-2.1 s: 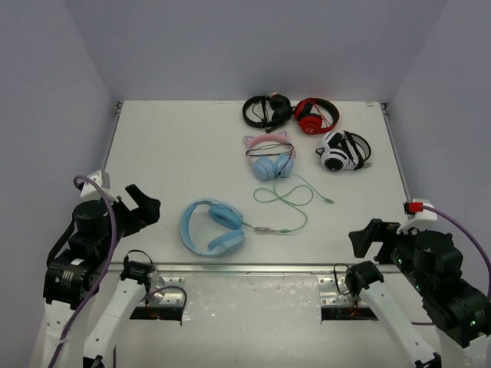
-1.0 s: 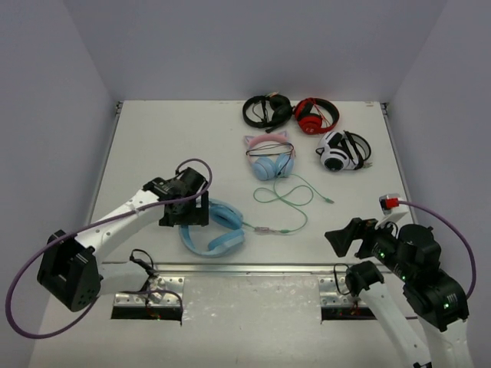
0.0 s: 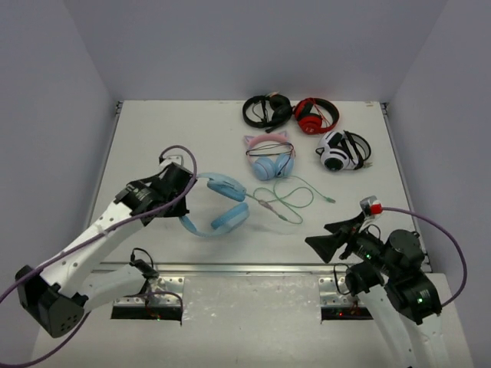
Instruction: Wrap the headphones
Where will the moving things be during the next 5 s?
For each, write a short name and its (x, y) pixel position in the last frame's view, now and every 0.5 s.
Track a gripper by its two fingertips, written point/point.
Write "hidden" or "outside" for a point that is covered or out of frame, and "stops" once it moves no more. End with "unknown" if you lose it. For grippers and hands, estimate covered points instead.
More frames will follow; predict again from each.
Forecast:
light blue headphones: (217, 204) (211, 187) (207, 181) (196, 177) (230, 202) (239, 212) (246, 213) (247, 216) stops
green headphone cable: (287, 199) (280, 203) (277, 209) (283, 215) (302, 204) (293, 220) (284, 225) (280, 225) (279, 225) (275, 223) (269, 219)
robot's left gripper: (179, 209)/(181, 209) (168, 196)/(170, 196) (168, 185)/(169, 185) (149, 179)/(151, 179) (200, 195)/(201, 196) (211, 198)/(212, 199) (216, 198)/(217, 199) (217, 201)/(218, 202) stops
robot's right gripper: (307, 238)/(324, 226) (282, 211)/(292, 195) (265, 241)/(267, 230) (282, 212)/(282, 212) (298, 183)/(298, 183) (260, 219)/(260, 219) (245, 202)/(245, 200) (248, 198)/(248, 197) (257, 195)/(258, 192) (252, 188)/(252, 187) (238, 191)/(239, 189)

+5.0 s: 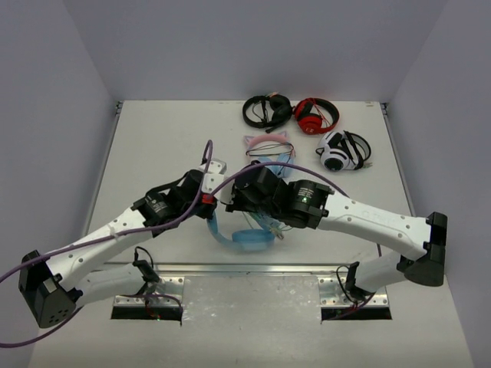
light blue headphones: (246, 218) (247, 217) (247, 217) (247, 216) (248, 218) (250, 221) (253, 229) (256, 220) (254, 201) (255, 194) (257, 186)
green headphone cable: (269, 219) (268, 217) (266, 215) (268, 213) (274, 215) (275, 218) (271, 225) (272, 218) (268, 199) (268, 193) (270, 189)
robot's left gripper: (215, 204)/(216, 205) (216, 205)/(218, 206) (216, 203)/(217, 204) (216, 200)/(219, 201) (219, 202)/(221, 203) (221, 201)/(223, 203) (225, 205)/(227, 206) (225, 199)/(227, 201) (216, 187)/(219, 188) (215, 184)/(217, 184) (216, 179)/(219, 179)
robot's right gripper: (238, 191)/(239, 189) (240, 187)/(241, 183) (245, 183)/(252, 171) (253, 182)/(259, 173) (258, 187)/(266, 178) (266, 188)/(271, 181) (280, 192)/(287, 184) (287, 195)/(302, 184) (289, 196)/(302, 184) (268, 194)/(278, 181) (254, 185)/(255, 184)

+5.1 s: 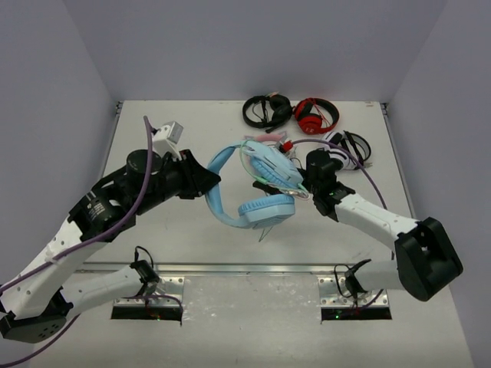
light blue headphones: (257, 184) (240, 174) (225, 165) (219, 153) (206, 133) (189, 125) (184, 124) (203, 138) (223, 157) (246, 184) (266, 212)
green headphone cable: (271, 188) (269, 183) (265, 178) (248, 162) (223, 140) (209, 144) (205, 155) (219, 178) (229, 188) (240, 181) (259, 192)
robot's left gripper: (216, 178)/(218, 178) (200, 170)/(203, 170) (171, 165)/(173, 164) (186, 150)/(188, 149) (165, 134)/(166, 132) (138, 135)/(140, 133) (145, 143)/(147, 141) (163, 157)/(165, 156) (185, 170)/(187, 169) (207, 190)/(209, 189) (236, 199)/(237, 199)
robot's right gripper: (253, 184)/(253, 184) (265, 190)/(265, 190) (276, 186)/(276, 186) (249, 210)/(250, 208) (210, 230)/(211, 228) (211, 260)/(211, 256) (222, 270)/(222, 270) (229, 270)/(229, 270) (231, 256)/(231, 256) (216, 191)/(216, 191) (234, 145)/(234, 145)

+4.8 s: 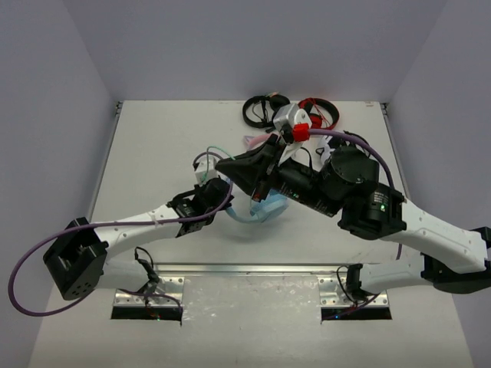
light blue headphones: (257, 199) (277, 226) (285, 225) (276, 220) (243, 194) (226, 171) (232, 168) (237, 166) (211, 124) (213, 135) (223, 175)
green headphone cable: (242, 180) (279, 205) (294, 224) (289, 221) (283, 189) (257, 184) (265, 183) (268, 180) (237, 143) (230, 160) (236, 183)
robot's left gripper: (224, 193)/(226, 193) (247, 209)/(249, 209) (253, 207)/(254, 207) (246, 204)/(248, 204) (201, 195)/(203, 194) (178, 171)/(180, 170) (184, 161)/(186, 161) (190, 161)/(192, 160) (175, 123)/(176, 121) (171, 126)/(173, 125) (184, 189)/(186, 188)
robot's right gripper: (218, 165)/(218, 165) (258, 118)/(258, 118) (282, 130)/(282, 130) (293, 139)/(293, 139) (330, 144)/(330, 144) (317, 202)/(341, 207) (272, 216)/(289, 200) (247, 198)/(254, 188) (222, 225)/(222, 225) (215, 245)/(215, 245) (238, 203)/(238, 203)

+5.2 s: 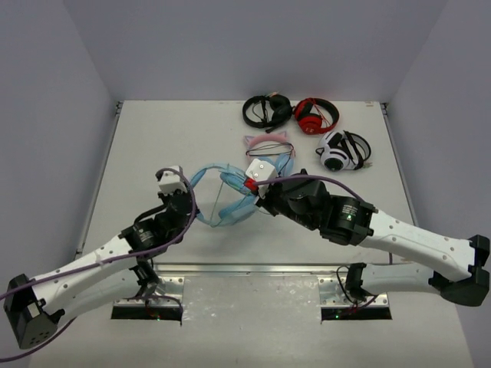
light blue headphones: (229, 194) (254, 213) (270, 215) (263, 205) (264, 195) (263, 174) (260, 167) (260, 176) (257, 178) (252, 174) (248, 167)
green headphone cable: (240, 192) (264, 209) (274, 206) (272, 202) (271, 192) (268, 172) (268, 169) (270, 174) (266, 177) (260, 172) (256, 165)
robot's left gripper: (190, 192)/(192, 191) (221, 201)/(222, 201) (236, 198)/(238, 199) (224, 189)/(225, 189) (225, 179)/(227, 180) (215, 146)/(217, 147) (210, 150)/(212, 150) (212, 156)/(213, 156) (211, 158)/(212, 159) (204, 159)/(206, 159) (199, 155)/(201, 155)
robot's right gripper: (253, 189)/(253, 189) (266, 172)/(266, 172) (270, 163)/(270, 163) (286, 164)/(286, 164) (269, 170)/(275, 164) (239, 179)/(245, 175) (240, 177)/(254, 167) (266, 174)/(288, 165) (274, 185)/(295, 173) (260, 209)/(274, 189) (255, 211)/(256, 210)

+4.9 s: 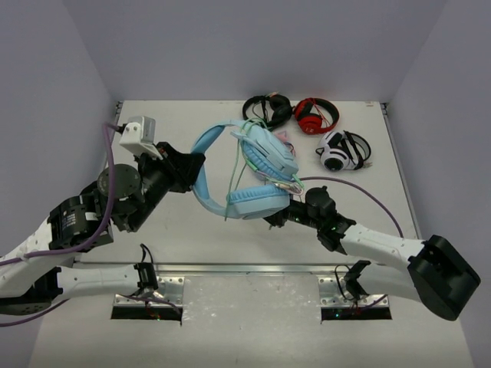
light blue headphones: (249, 169) (237, 152) (232, 146) (234, 172) (249, 217) (260, 229) (263, 232) (260, 233) (263, 223) (267, 214) (269, 228)
green headphone cable: (257, 166) (245, 152) (239, 153) (238, 177) (253, 219) (266, 228) (268, 229) (266, 230) (270, 219) (275, 208) (280, 225)
robot's left gripper: (200, 155)/(202, 156) (186, 150)/(188, 150) (187, 139)/(189, 139) (193, 178)/(195, 178) (219, 203)/(220, 204) (230, 210)/(231, 211) (234, 210)/(235, 211) (230, 207)/(231, 207) (237, 197)/(239, 198) (239, 180)/(241, 181) (255, 198)/(256, 199)
robot's right gripper: (255, 210)/(256, 209) (249, 223)/(249, 223) (234, 255)/(234, 255) (239, 242)/(239, 242) (271, 202)/(272, 201) (277, 187)/(279, 184) (285, 190)/(286, 189) (281, 202)/(285, 197) (285, 212)/(302, 200) (299, 216)/(323, 210) (316, 185)/(343, 179)

